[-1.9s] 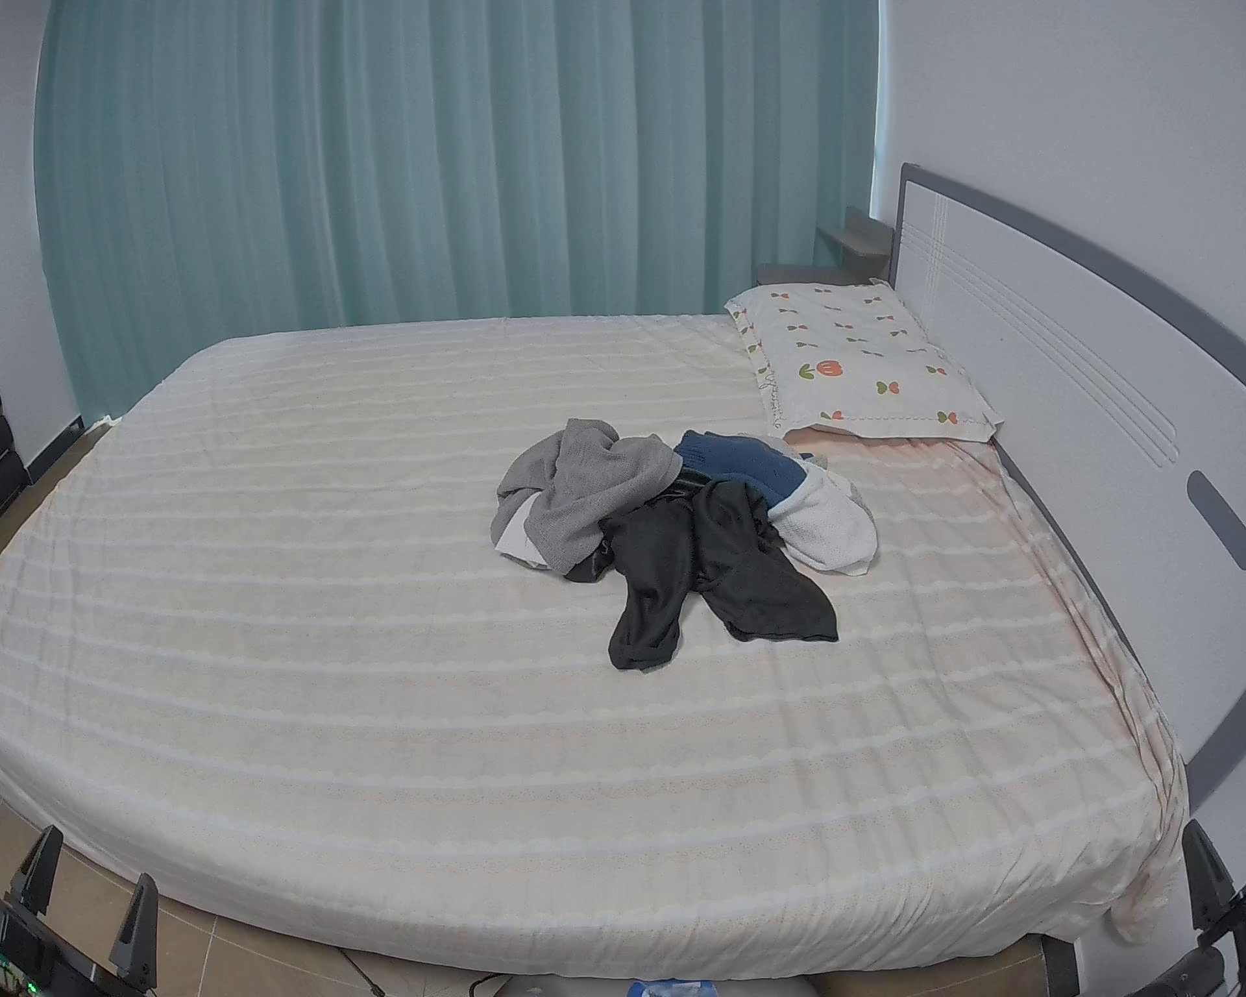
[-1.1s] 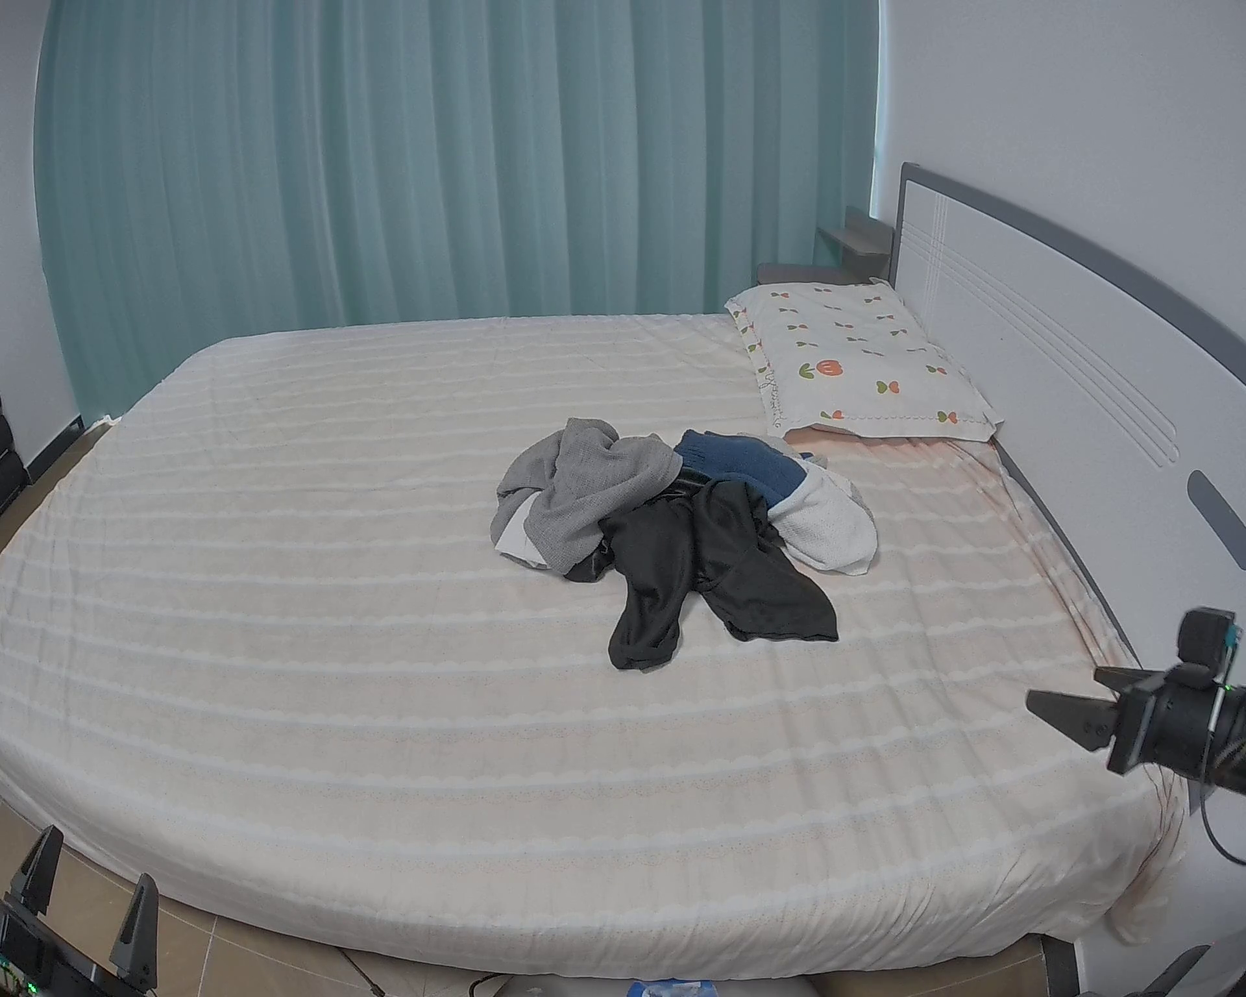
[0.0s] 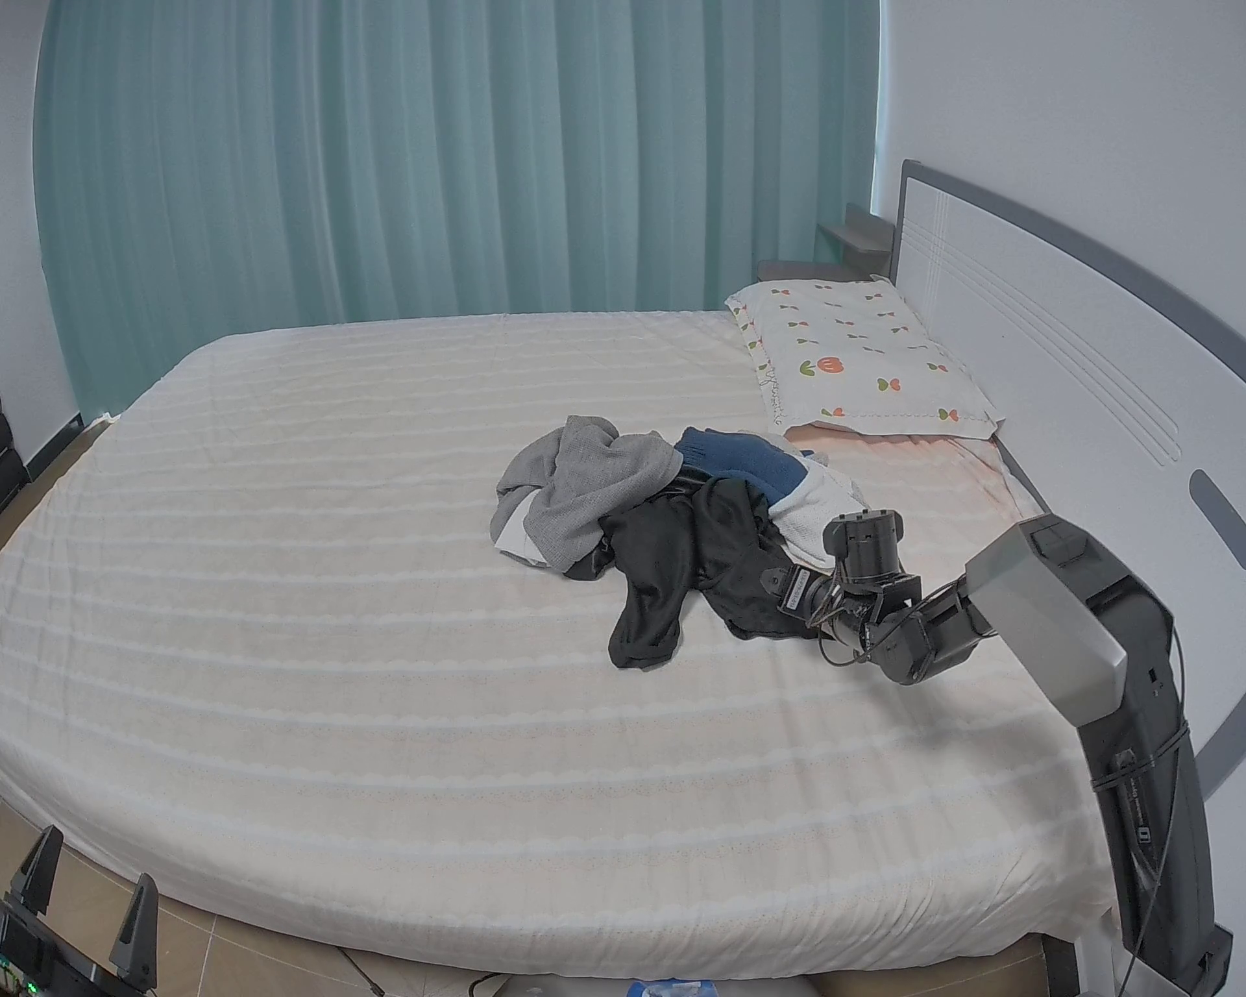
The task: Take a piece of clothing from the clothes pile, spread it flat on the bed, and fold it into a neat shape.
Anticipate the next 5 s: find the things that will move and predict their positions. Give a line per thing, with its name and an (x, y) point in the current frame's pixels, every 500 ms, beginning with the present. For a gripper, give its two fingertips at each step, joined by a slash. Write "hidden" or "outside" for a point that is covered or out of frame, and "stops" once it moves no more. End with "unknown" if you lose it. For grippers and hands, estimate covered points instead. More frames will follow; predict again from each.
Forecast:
black T-shirt: (711, 565) (711, 565) (712, 565) (716, 573) (734, 601) (759, 618) (773, 616) (771, 622) (792, 611) (829, 604) (831, 588)
robot's left gripper: (61, 831)/(149, 878) (61, 831)/(149, 878) (61, 831)/(149, 878) (61, 831)/(149, 878) (61, 831)/(150, 879) (41, 810)/(127, 861) (83, 712)/(171, 775) (296, 715)/(395, 760) (509, 709)/(619, 727) (597, 698)/(702, 708) (612, 709)/(711, 720)
robot's right gripper: (772, 572)/(839, 599) (781, 597)/(832, 618) (809, 596)/(813, 598) (828, 620)/(833, 622) (881, 665)/(885, 667) (936, 513)/(939, 517) (928, 499)/(931, 502) (897, 535)/(900, 536) (929, 483)/(932, 486) (969, 410)/(970, 413) (957, 356)/(959, 361)

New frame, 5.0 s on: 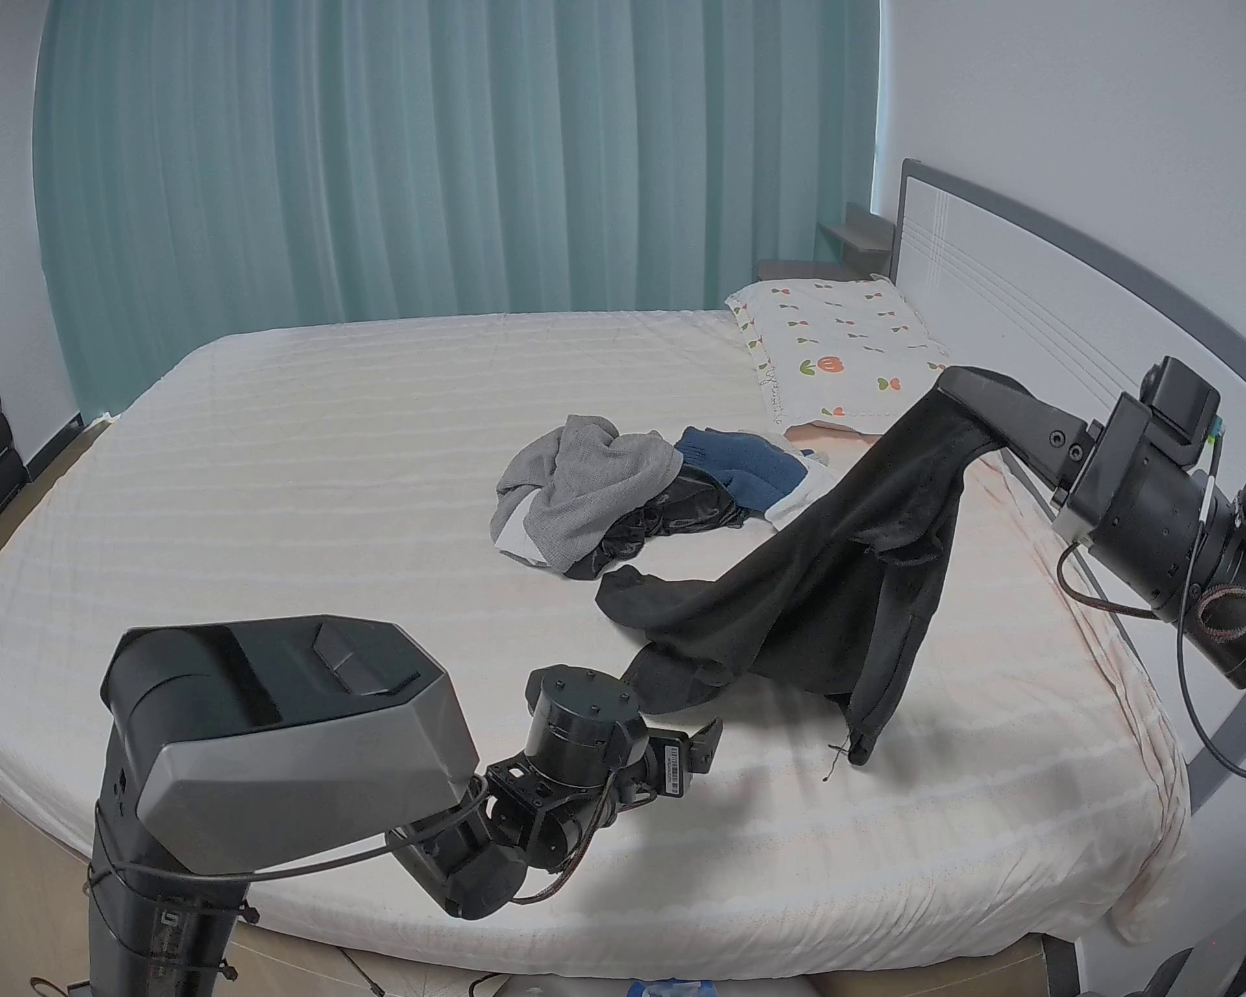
black T-shirt: (831, 588) (820, 582) (820, 584) (800, 633) (774, 597) (727, 611) (691, 672) (691, 664) (695, 660) (718, 667) (738, 672)
robot's left gripper: (612, 709)/(711, 720) (617, 706)/(708, 713) (644, 705)/(661, 705) (613, 660)/(619, 660) (534, 474)/(539, 471) (472, 503)/(477, 498) (474, 600)/(478, 595) (466, 624)/(470, 619) (452, 615)/(456, 610) (438, 598)/(441, 594) (426, 596)/(430, 592)
robot's right gripper: (957, 356)/(959, 361) (938, 344)/(939, 349) (940, 352)/(941, 358) (932, 401)/(934, 406) (918, 294)/(921, 300) (910, 399)/(914, 404) (892, 504)/(896, 509) (885, 526)/(888, 530) (884, 532)/(888, 536) (887, 502)/(891, 507) (891, 492)/(895, 497)

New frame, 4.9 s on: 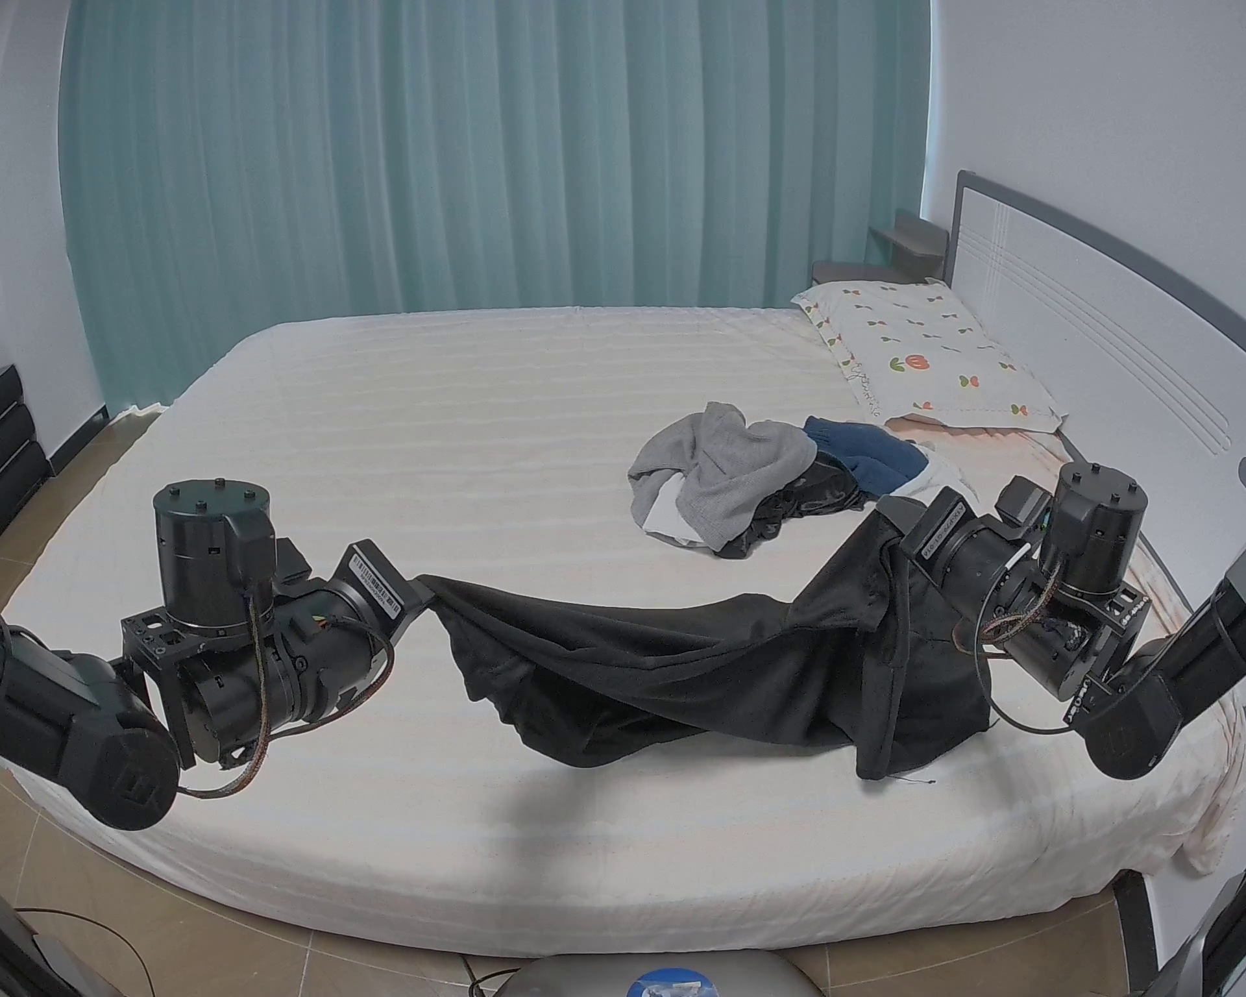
black T-shirt: (738, 672) (738, 672) (733, 678) (728, 683) (723, 689) (719, 657) (694, 564) (733, 504) (758, 537) (744, 610) (730, 683)
robot's left gripper: (429, 594)/(433, 590) (419, 590)/(422, 585) (414, 587)/(417, 582) (402, 580)/(406, 575) (412, 595)/(416, 590) (416, 606)/(420, 601) (368, 486)/(372, 480) (366, 328)/(370, 321) (427, 381)/(432, 375) (468, 446)/(471, 442) (498, 502)/(501, 498)
robot's right gripper: (889, 492)/(893, 497) (896, 483)/(900, 488) (896, 483)/(899, 487) (888, 474)/(892, 478) (921, 520)/(924, 525) (970, 467)/(973, 473) (1076, 287)/(1078, 295) (1090, 52)/(1093, 60) (983, 119)/(986, 126) (914, 241)/(918, 246) (875, 365)/(879, 369)

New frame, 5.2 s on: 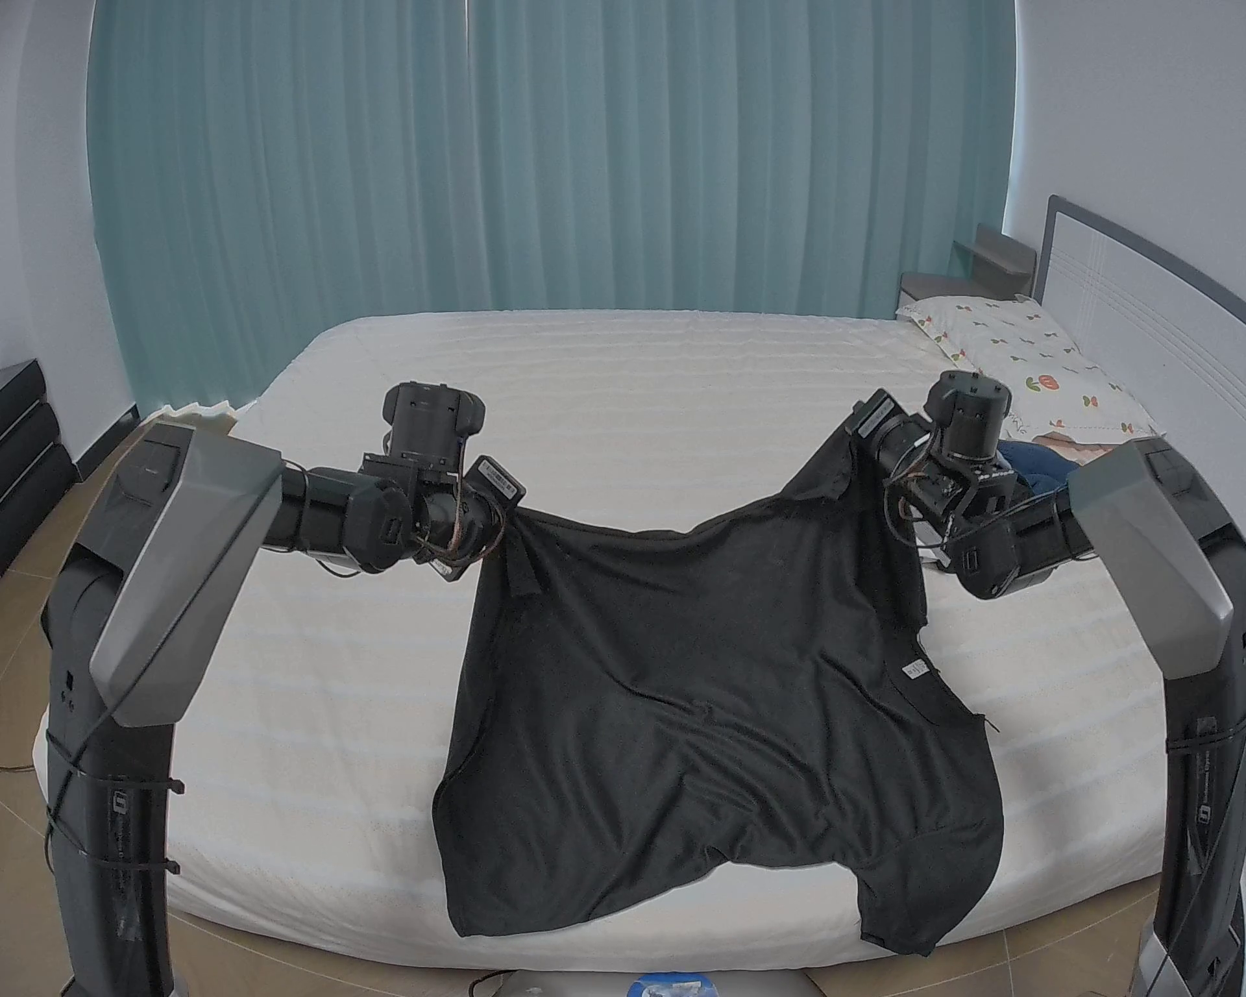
black T-shirt: (724, 713) (721, 722) (718, 731) (714, 740) (714, 734) (714, 697) (697, 694) (668, 701) stops
robot's left gripper: (503, 532)/(506, 528) (462, 638)/(519, 577) (424, 687)/(491, 635) (416, 733)/(483, 676) (426, 782)/(489, 719) (429, 801)/(485, 732) (433, 799)/(488, 731) (401, 797)/(461, 737) (389, 809)/(450, 752) (385, 814)/(445, 757) (379, 823)/(443, 770)
robot's right gripper: (863, 411)/(866, 415) (832, 517)/(890, 553) (881, 565)/(937, 603) (923, 632)/(973, 672) (959, 681)/(1003, 713) (966, 703)/(1008, 736) (959, 705)/(1002, 737) (926, 714)/(970, 745) (899, 726)/(948, 754) (909, 748)/(936, 763) (965, 764)/(968, 765)

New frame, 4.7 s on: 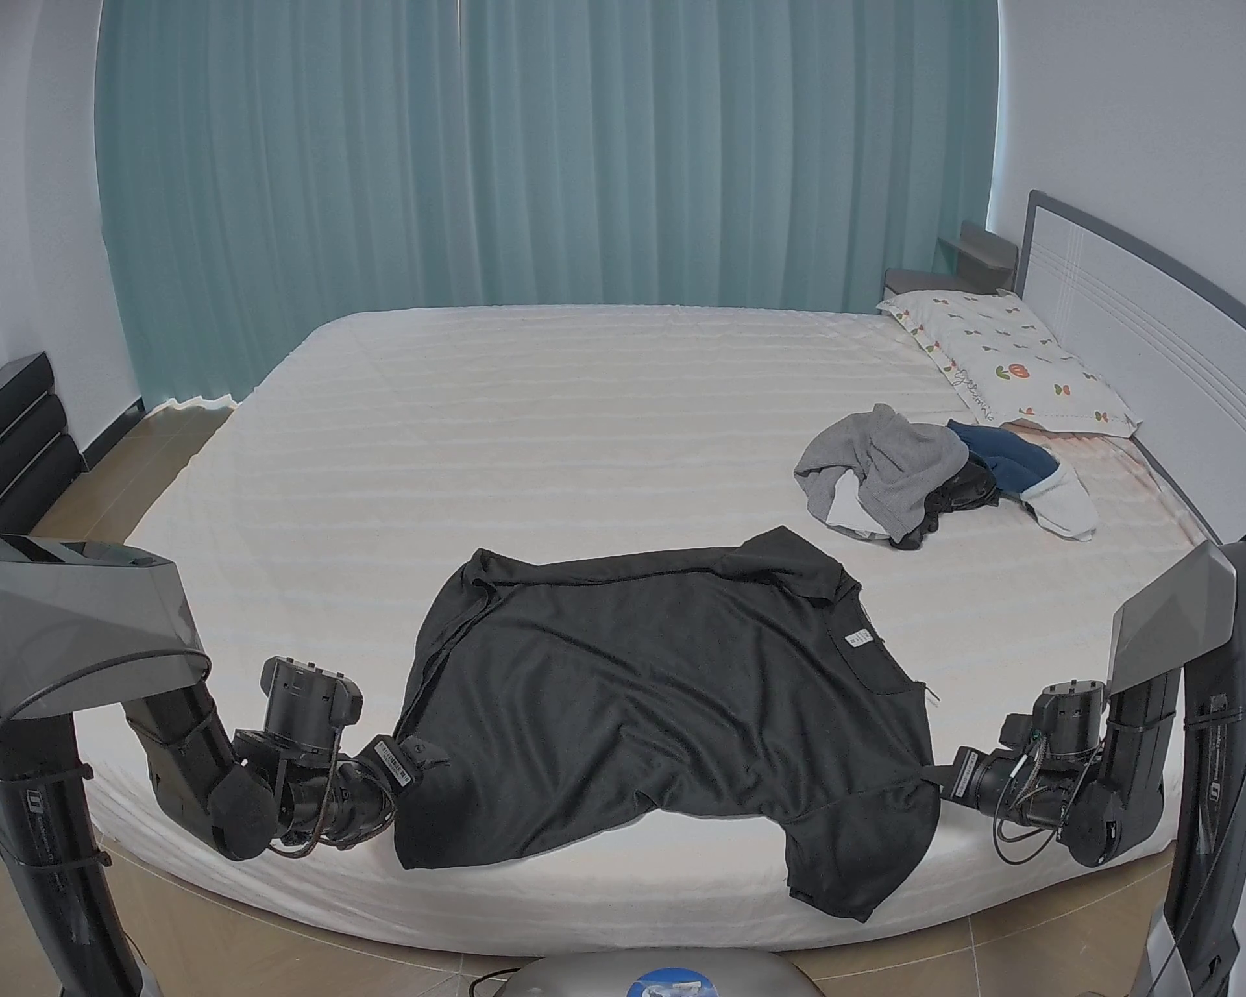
black T-shirt: (662, 703) (666, 703) (670, 703) (671, 703) (666, 706) (663, 710) (660, 712) (658, 715) (666, 716) (678, 724) (680, 752)
robot's left gripper: (383, 818)/(444, 761) (370, 834)/(440, 789) (381, 836)/(458, 800) (410, 826)/(414, 824) (338, 799)/(342, 797) (328, 807)/(332, 805) (323, 835)/(381, 813) (324, 812)/(395, 772) (321, 794)/(386, 746) (324, 783)/(388, 732) (332, 768)/(395, 716)
robot's right gripper: (934, 763)/(937, 764) (970, 765)/(973, 766) (964, 767)/(967, 768) (961, 769)/(963, 770) (965, 768)/(967, 769) (960, 781)/(962, 782) (941, 780)/(970, 787) (948, 706)/(983, 747) (951, 683)/(985, 725) (950, 683)/(984, 725) (943, 689)/(978, 731)

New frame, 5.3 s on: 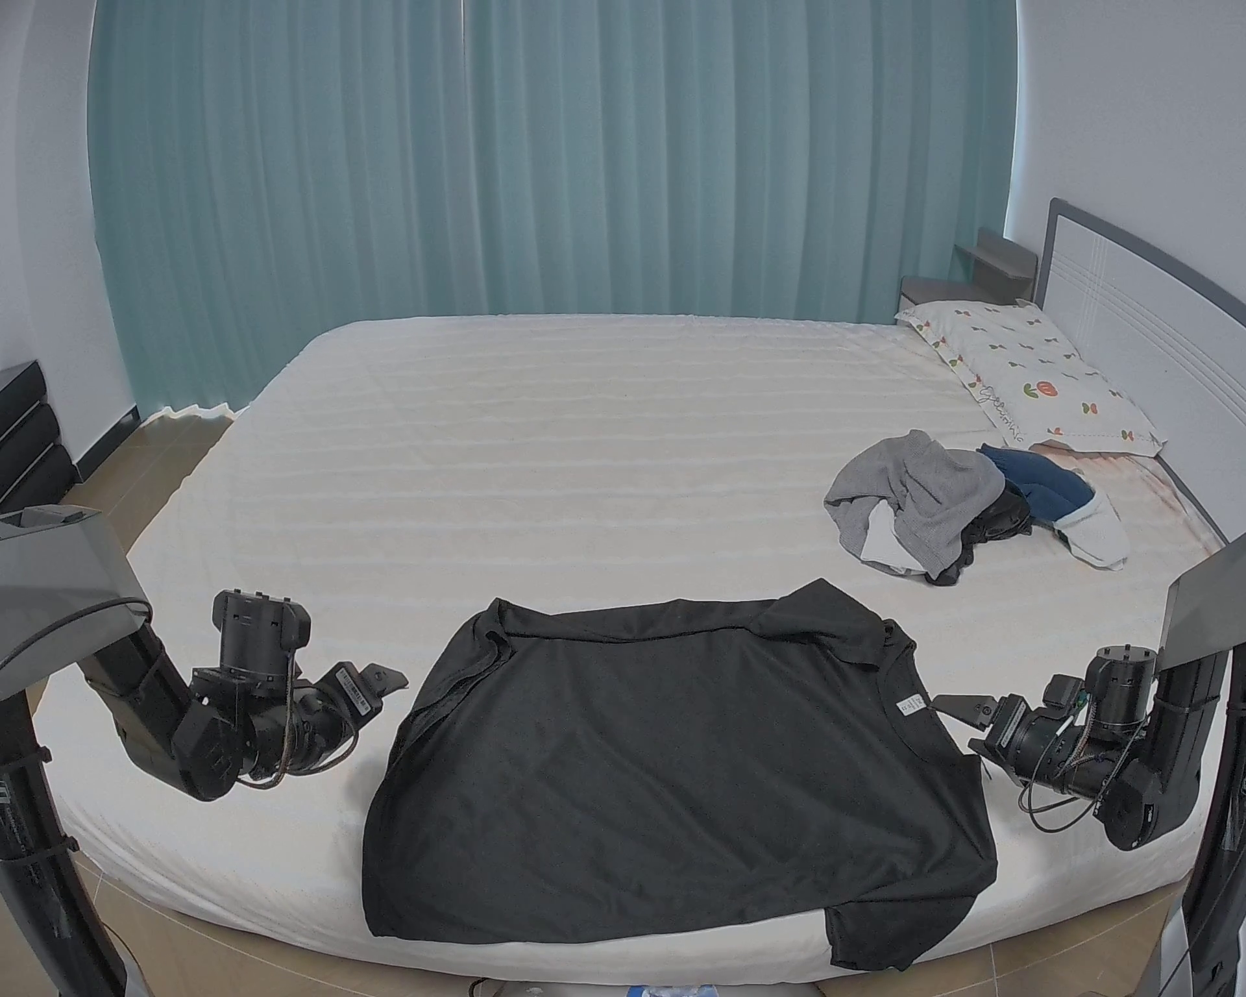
robot's left gripper: (344, 728)/(406, 674) (391, 645)/(456, 594) (450, 630)/(520, 587) (469, 643)/(516, 615) (443, 618)/(447, 615) (401, 594)/(405, 592) (378, 616)/(421, 582) (353, 665)/(406, 613) (356, 723)/(402, 658) (368, 740)/(406, 668) (368, 744)/(406, 672)
robot's right gripper: (938, 694)/(973, 735) (934, 703)/(969, 743) (930, 708)/(966, 748) (928, 709)/(964, 748) (928, 710)/(964, 749) (927, 710)/(964, 750) (927, 711)/(963, 751) (924, 700)/(962, 739) (875, 651)/(925, 691) (823, 617)/(879, 656) (814, 619)/(872, 656)

